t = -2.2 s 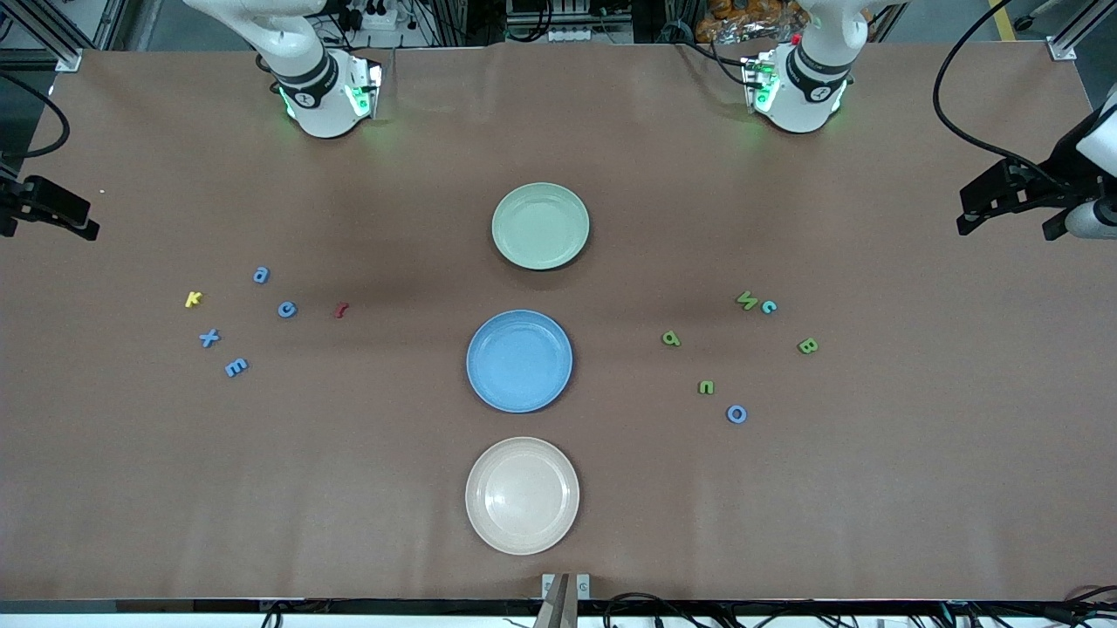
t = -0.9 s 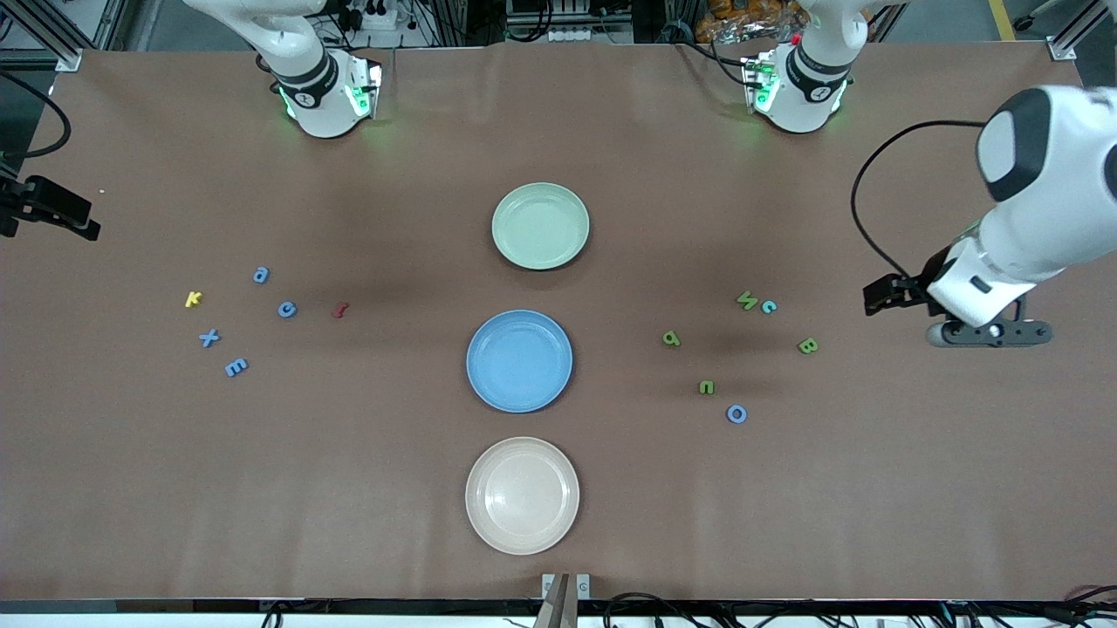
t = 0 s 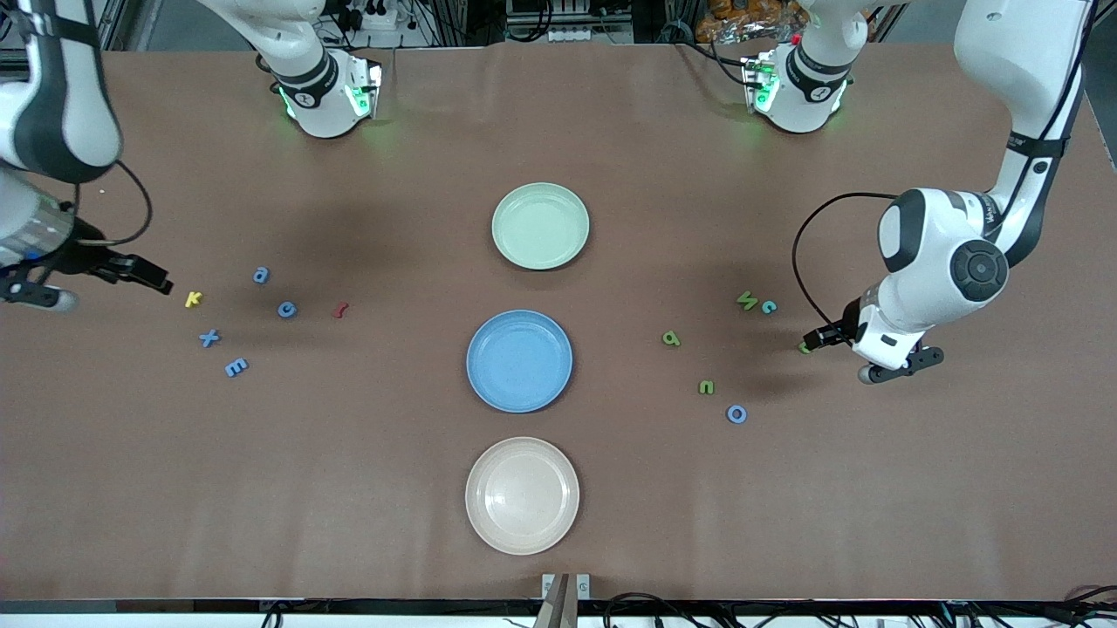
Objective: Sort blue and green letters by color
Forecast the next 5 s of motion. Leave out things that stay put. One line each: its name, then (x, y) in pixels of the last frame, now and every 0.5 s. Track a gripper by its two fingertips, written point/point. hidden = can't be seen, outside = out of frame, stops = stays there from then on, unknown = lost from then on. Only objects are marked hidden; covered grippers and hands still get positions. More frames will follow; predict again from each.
green letter B: (808, 345) (808, 345) (808, 345) (808, 345) (804, 350) (801, 354) hidden hidden hidden (548, 239) (548, 239)
small blue letter g: (260, 274) hidden hidden hidden hidden (260, 274) (260, 274) (260, 274) (258, 276) (256, 281) (273, 304)
robot's left gripper: (811, 347)/(843, 336) (804, 344)/(834, 334) (798, 347)/(825, 339) (796, 350)/(822, 342) (802, 351)/(817, 346) (773, 355)/(789, 351) (645, 303)/(662, 298) (564, 243)/(580, 238) (531, 240)/(563, 230) (588, 301)/(633, 294) (684, 348)/(732, 354)
robot's right gripper: (123, 279)/(171, 289) (187, 278)/(227, 291) (218, 270)/(255, 284) (235, 270)/(270, 283) (246, 261)/(278, 273) (251, 256)/(280, 268) (249, 259)/(277, 270) (251, 263)/(276, 274) (257, 270)/(267, 274) (250, 275)/(260, 279) (266, 297)/(278, 299)

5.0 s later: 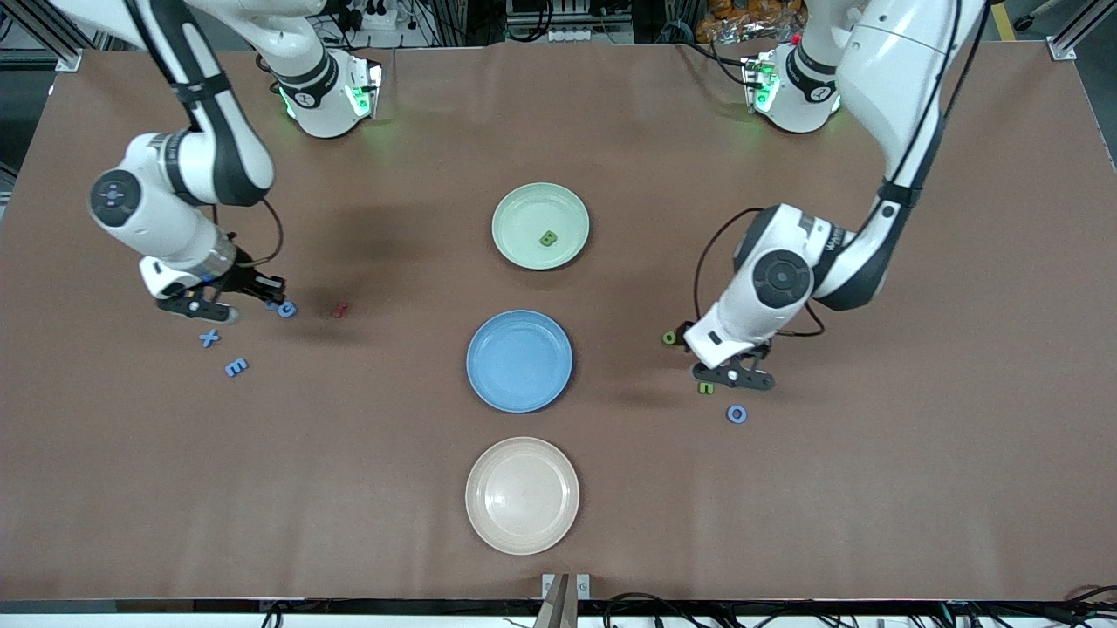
small blue letter g: (274, 305) (393, 341) (482, 366) (511, 368) stops
robot's left gripper: (687, 349)/(735, 356) (709, 366)/(754, 376) (696, 377)/(735, 383) (690, 377)/(720, 382) (695, 383)/(715, 386) (701, 387)/(714, 389) (690, 376)/(703, 378) (610, 322)/(624, 322) (544, 255)/(557, 254) (523, 234)/(553, 229) (567, 302)/(612, 292)
robot's right gripper: (269, 297)/(281, 300) (388, 335)/(402, 335) (479, 365)/(492, 365) (487, 351)/(521, 356) (388, 370)/(433, 384) (275, 364)/(320, 377) (239, 317)/(281, 330) (237, 299)/(277, 312) (251, 305)/(291, 316) (267, 307)/(301, 315) (280, 311)/(295, 314)

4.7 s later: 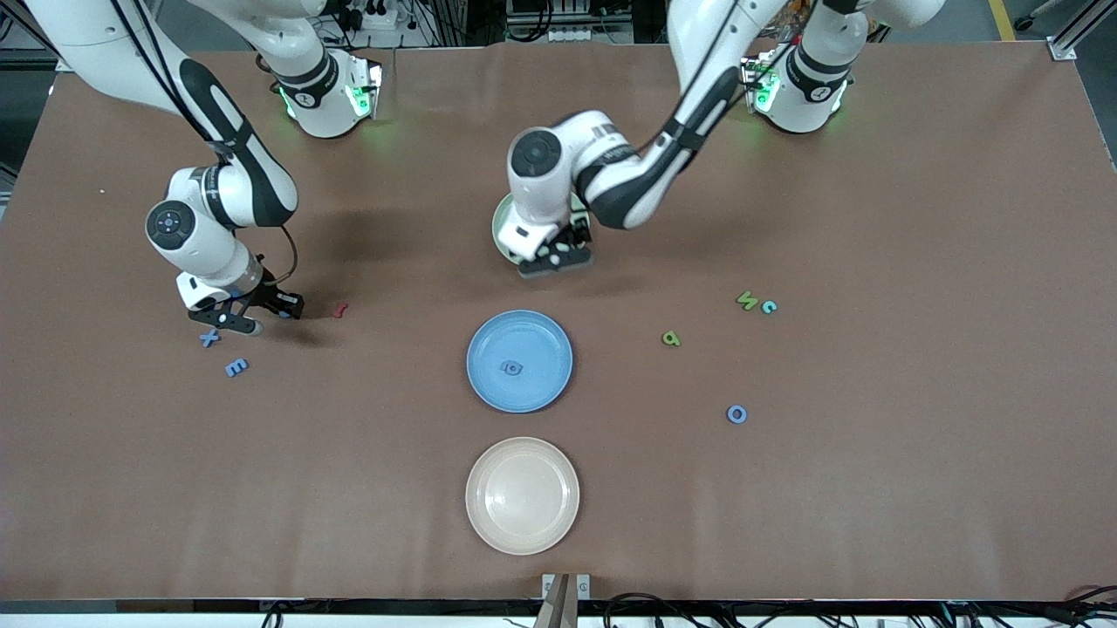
green letter p: (670, 338) (670, 338) hidden hidden hidden hidden hidden hidden hidden (529, 230) (529, 230)
round blue letter G: (286, 309) hidden hidden hidden hidden hidden (487, 375) stops
robot's left gripper: (530, 260)/(573, 251) (604, 330)/(647, 316) (640, 346)/(674, 328) (651, 346)/(680, 329) (653, 347)/(678, 333) (659, 343)/(670, 336) (617, 315)/(629, 309) (543, 242)/(555, 238) (528, 240)/(561, 228) (590, 271)/(640, 269) (683, 282)/(732, 299)
robot's right gripper: (277, 310)/(298, 315) (277, 311)/(292, 314) (295, 327)/(310, 332) (392, 353)/(406, 361) (482, 362)/(496, 371) (487, 361)/(516, 379) (411, 380)/(441, 412) (254, 395)/(264, 439) (225, 367)/(236, 409) (236, 339)/(254, 375) (220, 335)/(241, 369)

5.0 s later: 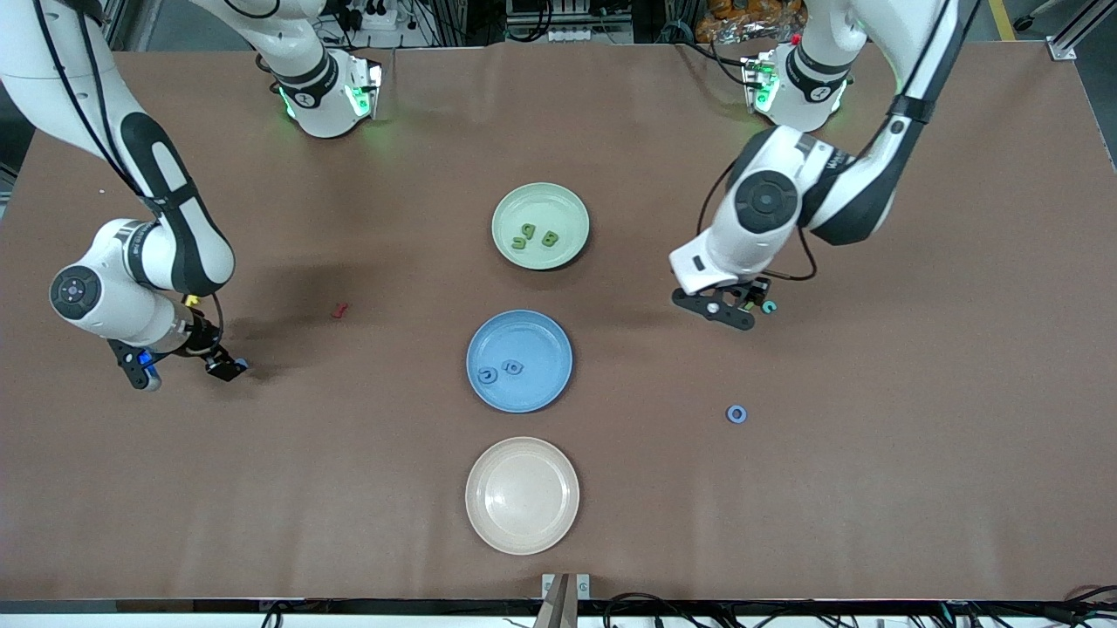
blue letter E: (236, 366) (236, 366) (236, 366) (234, 371) (287, 385) (385, 371) (483, 356) (515, 350) stops
robot's left gripper: (686, 283)/(734, 300) (729, 294)/(772, 318) (728, 289)/(763, 309) (725, 285)/(756, 304) (723, 289)/(754, 307) (724, 293)/(753, 310) (733, 300)/(747, 308) (691, 298)/(706, 305) (609, 269)/(624, 272) (556, 231)/(572, 233) (541, 230)/(565, 234)
robot's right gripper: (219, 335)/(241, 369) (222, 343)/(243, 376) (229, 361)/(238, 374) (230, 369)/(236, 378) (281, 386)/(292, 393) (388, 374)/(401, 378) (479, 353)/(492, 355) (508, 353)/(527, 358) (427, 362)/(470, 379) (283, 375)/(323, 399) (193, 351)/(225, 382)

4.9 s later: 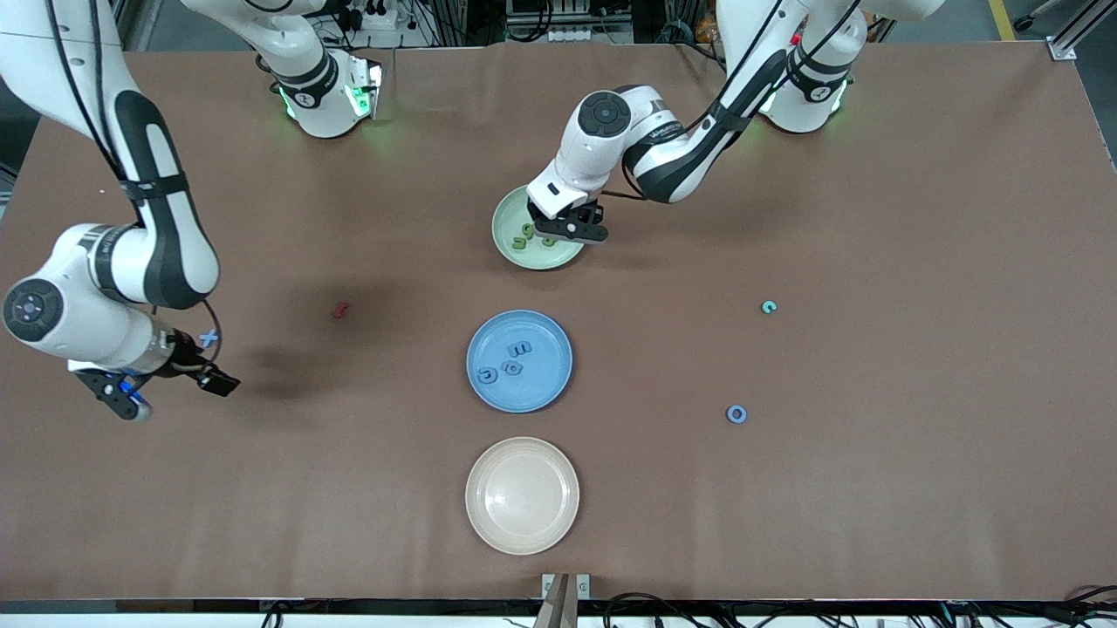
blue letter X: (209, 337) (209, 337) (209, 337) (209, 337) (215, 340) (222, 345) hidden hidden (550, 359) stops
robot's left gripper: (545, 230)/(564, 232) (554, 273)/(603, 274) (657, 336)/(714, 336) (784, 341)/(848, 338) (896, 299)/(967, 296) (961, 244)/(1040, 240) (966, 236)/(1043, 234) (941, 229)/(1018, 232) (954, 226)/(1032, 228) stops
robot's right gripper: (201, 355)/(235, 385) (174, 332)/(199, 365) (189, 324)/(213, 354) (198, 325)/(217, 351) (205, 336)/(212, 346) (238, 353)/(249, 362) (337, 366)/(352, 370) (453, 374)/(468, 376) (523, 343)/(551, 345) (432, 370)/(479, 377) (272, 395)/(324, 402)

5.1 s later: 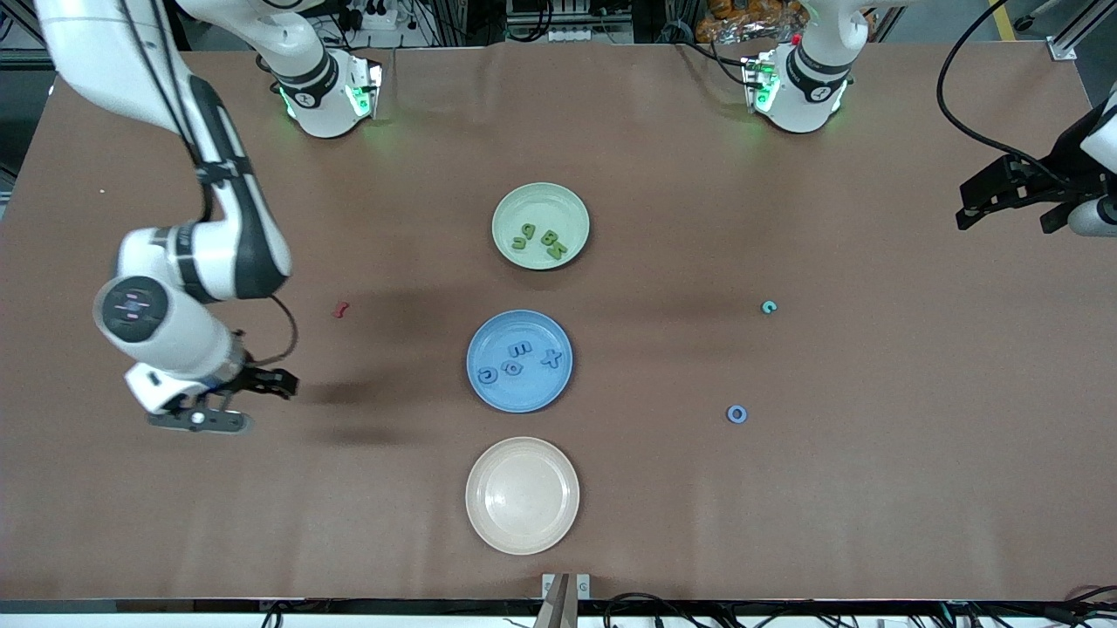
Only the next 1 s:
robot's right gripper: (237, 391)/(291, 396) (121, 304)/(185, 310) (34, 236)/(99, 249)

